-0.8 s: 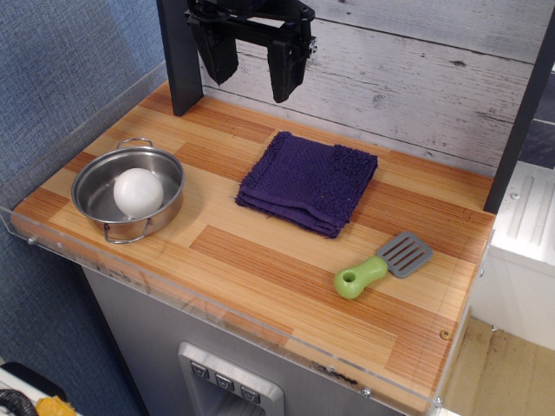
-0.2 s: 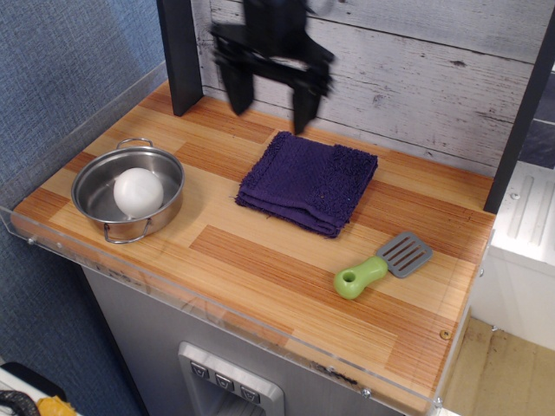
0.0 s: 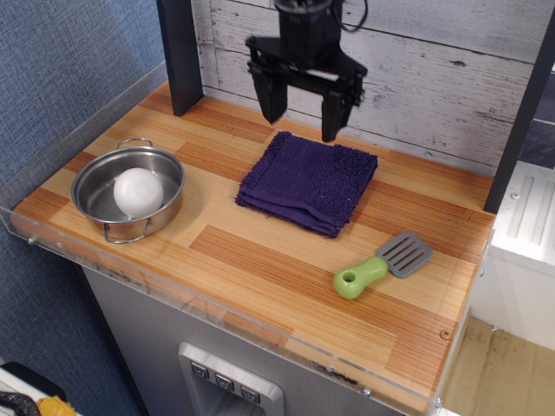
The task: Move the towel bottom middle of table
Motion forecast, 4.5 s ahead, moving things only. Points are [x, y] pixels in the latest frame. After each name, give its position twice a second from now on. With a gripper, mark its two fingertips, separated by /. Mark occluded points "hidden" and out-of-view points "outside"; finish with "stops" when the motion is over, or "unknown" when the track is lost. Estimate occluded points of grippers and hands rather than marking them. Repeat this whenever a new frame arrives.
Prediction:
folded purple towel: [308, 183] [308, 183] [308, 183] [311, 174] [317, 163] [313, 192] [288, 235] [275, 253] stops
black robot gripper: [271, 123]/[328, 141] [303, 135]/[356, 156] [292, 167]/[345, 189] [279, 180]/[331, 196] [283, 175]/[336, 188] [277, 202]/[332, 219] [247, 243]/[304, 264] [228, 249]/[285, 272] [230, 188]/[293, 208] [233, 127]/[299, 142]

